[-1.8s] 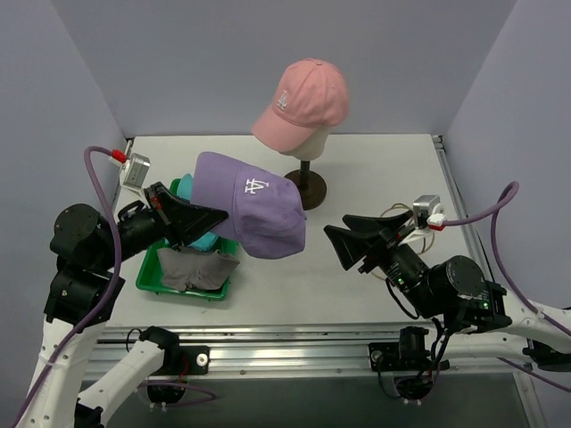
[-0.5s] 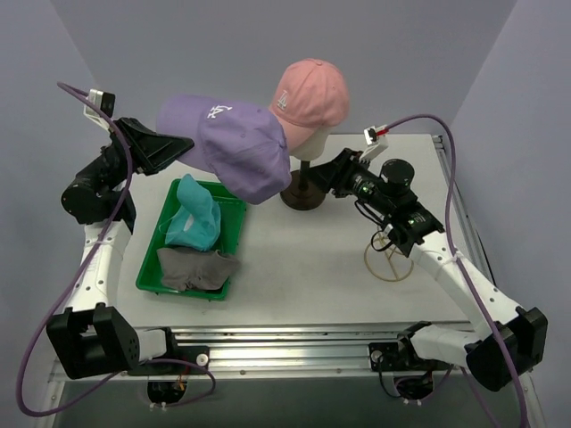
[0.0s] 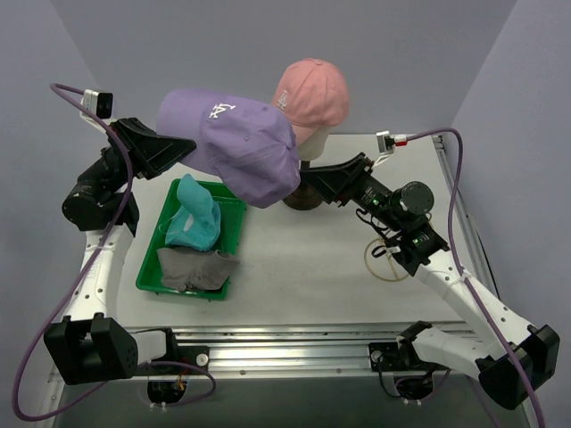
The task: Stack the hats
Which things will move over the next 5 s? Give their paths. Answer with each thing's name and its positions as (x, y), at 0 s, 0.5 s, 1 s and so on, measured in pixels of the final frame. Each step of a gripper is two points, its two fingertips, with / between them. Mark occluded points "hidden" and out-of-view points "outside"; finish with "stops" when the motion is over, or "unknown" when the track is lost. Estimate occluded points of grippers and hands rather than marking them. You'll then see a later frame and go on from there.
purple cap: (235, 145) (236, 144) (249, 132) (272, 104) (288, 91) (301, 89) (309, 91) (311, 93) (307, 89) stops
robot's left gripper: (194, 139)/(194, 139) (198, 138)/(198, 138) (204, 142)/(204, 142) (221, 128)/(221, 128) (263, 104)/(262, 105) (269, 105)/(269, 107) (273, 99)/(274, 102) (274, 100)/(274, 100) (265, 95)/(265, 95) stops
robot's right gripper: (299, 173)/(304, 170) (282, 181)/(287, 178) (275, 167)/(278, 166) (321, 74)/(324, 74) (330, 65)/(333, 65) (336, 50)/(339, 50) (348, 45)/(350, 45) (348, 40)/(351, 40) (341, 47)/(343, 47) (344, 48)/(351, 51) (349, 51)/(360, 56)

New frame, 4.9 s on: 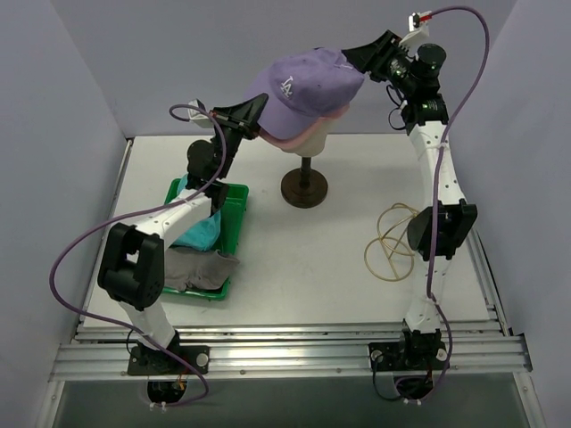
purple cap: (303, 90) (301, 83) (300, 69) (304, 78) (301, 82) (300, 83) (304, 77) (310, 75) (308, 88) (306, 90) (306, 98)
robot's left gripper: (264, 94)/(264, 94) (261, 89)/(261, 89) (261, 76)/(261, 76) (268, 88)/(268, 88) (266, 93)/(266, 93) (267, 95)/(267, 95) (269, 96)/(266, 93) (274, 95)/(271, 92) (274, 115)/(268, 108) (262, 125)/(256, 114) (257, 138)/(261, 124)
robot's right gripper: (347, 52)/(357, 56) (372, 37)/(386, 42) (367, 58)/(380, 61) (355, 65)/(368, 64) (341, 72)/(355, 68) (334, 77)/(346, 72) (341, 59)/(344, 58) (344, 54)/(347, 53) (340, 69)/(343, 68) (339, 76)/(341, 75) (335, 83)/(338, 82)

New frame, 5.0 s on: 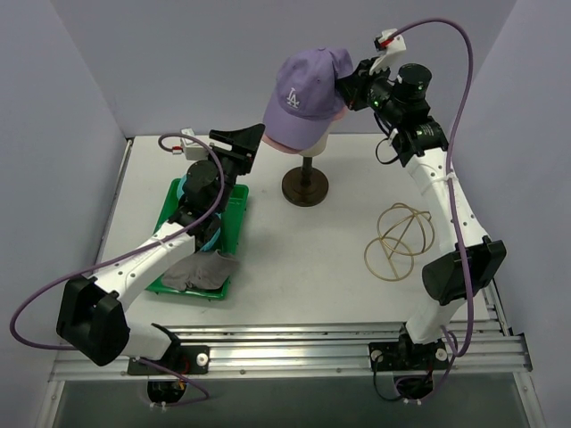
purple cap: (306, 98) (306, 99) (306, 100) (305, 99) (305, 99) (306, 98) (306, 99) (306, 99) (306, 99) (303, 100) (292, 102)
pink cap: (307, 105) (307, 105) (307, 105) (306, 105) (306, 105) (306, 105) (306, 105) (306, 105) (306, 105) (303, 106) (292, 108)
mannequin head stand: (309, 136) (309, 136) (309, 136) (309, 136) (309, 136) (309, 136) (309, 136) (309, 136) (309, 136) (306, 137) (297, 140)
robot's left gripper: (257, 139)/(262, 125) (264, 144)/(272, 132) (273, 147)/(283, 137) (274, 144)/(288, 132) (254, 133)/(266, 121) (250, 115)/(262, 105) (261, 99)/(274, 92) (210, 99)/(228, 90) (192, 158)/(212, 151) (173, 176)/(192, 170) (182, 177)/(202, 170)
robot's right gripper: (333, 83)/(336, 82) (331, 82)/(334, 82) (333, 84)/(335, 84) (332, 89)/(334, 89) (325, 98)/(332, 98) (368, 70)/(381, 72) (366, 82)/(376, 84) (351, 124)/(354, 125) (323, 154)/(325, 155) (322, 170)/(324, 171) (322, 179)/(324, 180)

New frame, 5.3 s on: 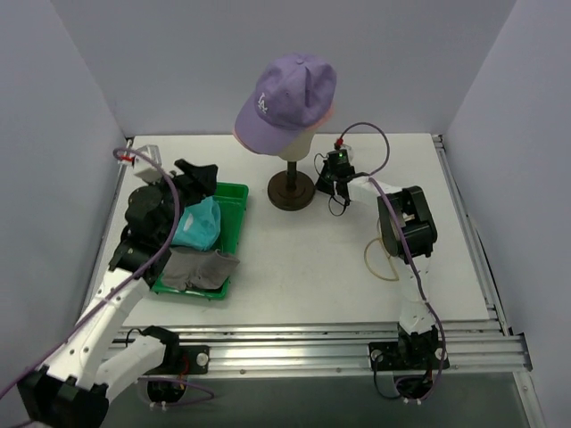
purple cap: (286, 103) (273, 103) (269, 103) (269, 102) (269, 102) (270, 102) stops
pink cap: (286, 109) (276, 108) stops
mannequin head stand: (293, 141) (281, 141) stops
robot's left gripper: (194, 173)/(215, 166) (208, 139)/(228, 132) (211, 129)/(229, 123) (215, 121)/(233, 116) (216, 119)/(234, 114) (216, 119)/(234, 113) (216, 118)/(234, 113) (216, 118)/(234, 113) (216, 118)/(234, 113) (218, 116)/(236, 111) (220, 115)/(239, 110)
robot's right gripper: (315, 186)/(317, 187) (311, 195)/(313, 195) (359, 79)/(368, 82) (319, 77)/(326, 78) (312, 78)/(320, 79) (316, 74)/(325, 75) (316, 70)/(324, 71) (312, 73)/(320, 74) (311, 79)/(317, 79) (317, 86)/(320, 87) (318, 86)/(322, 87)

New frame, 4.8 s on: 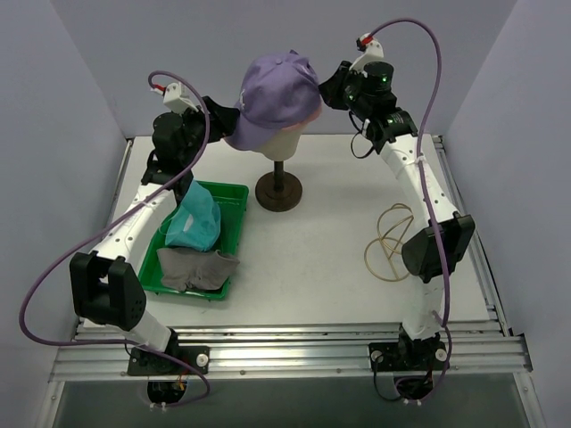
robot's left gripper: (219, 115)/(238, 110) (219, 105)/(239, 102) (225, 90)/(244, 89) (236, 83)/(254, 84) (237, 83)/(255, 84) (239, 83)/(256, 85) (239, 86)/(256, 88) (175, 90)/(197, 85) (206, 86)/(231, 87) (238, 82)/(265, 87) (233, 103)/(260, 108)
robot's right gripper: (319, 89)/(322, 89) (318, 83)/(326, 83) (329, 70)/(337, 71) (328, 72)/(335, 72) (322, 76)/(328, 76) (323, 85)/(327, 86) (323, 86)/(328, 87) (325, 86)/(331, 87) (319, 87)/(325, 89) (314, 93)/(321, 94) (323, 90)/(333, 92)

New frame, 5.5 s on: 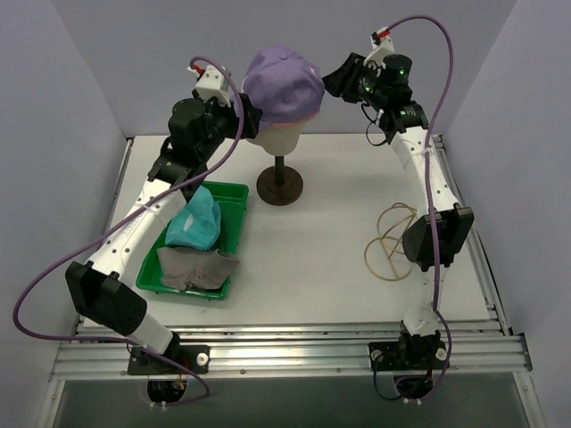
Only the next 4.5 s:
robot's left gripper: (234, 107)/(261, 112) (243, 114)/(269, 118) (222, 112)/(251, 115) (192, 150)/(220, 148) (204, 206)/(231, 208) (203, 242)/(228, 244) (201, 246)/(227, 248) (190, 205)/(214, 202) (200, 211)/(220, 210) (207, 209)/(207, 209)
robot's right gripper: (321, 82)/(330, 84) (333, 89)/(343, 92) (334, 79)/(346, 80) (303, 109)/(314, 108) (310, 137)/(323, 136) (320, 212)/(332, 209) (321, 221)/(332, 217) (317, 225)/(328, 221) (328, 220)/(340, 218) (378, 205)/(393, 210)

